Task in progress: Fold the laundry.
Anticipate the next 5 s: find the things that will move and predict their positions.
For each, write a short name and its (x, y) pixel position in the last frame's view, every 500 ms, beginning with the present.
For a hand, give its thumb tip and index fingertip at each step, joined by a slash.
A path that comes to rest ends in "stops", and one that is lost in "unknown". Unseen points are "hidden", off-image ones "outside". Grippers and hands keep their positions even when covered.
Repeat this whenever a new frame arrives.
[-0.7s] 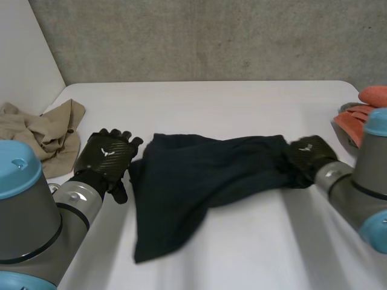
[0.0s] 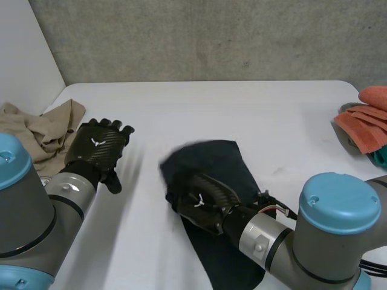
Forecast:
dark green shorts: (219, 208) (222, 209) (225, 210) (224, 210) (218, 205) (211, 197) (252, 159) (325, 102) (383, 58) (380, 71) (378, 83)
left robot hand: (116, 190)/(131, 129) (143, 187)/(157, 135) (170, 183)/(184, 141) (197, 187)/(231, 129) (205, 187)/(249, 113) (200, 180)/(238, 103) (199, 170)/(233, 89) (200, 158)/(234, 72) (202, 149)/(236, 60) (207, 156)/(241, 69) (211, 163)/(245, 78)
right robot hand: (180, 208)/(169, 195) (216, 195)/(198, 169) (253, 182)/(228, 143) (249, 200)/(227, 168) (233, 203)/(215, 180) (225, 184)/(209, 162) outside outside outside outside outside

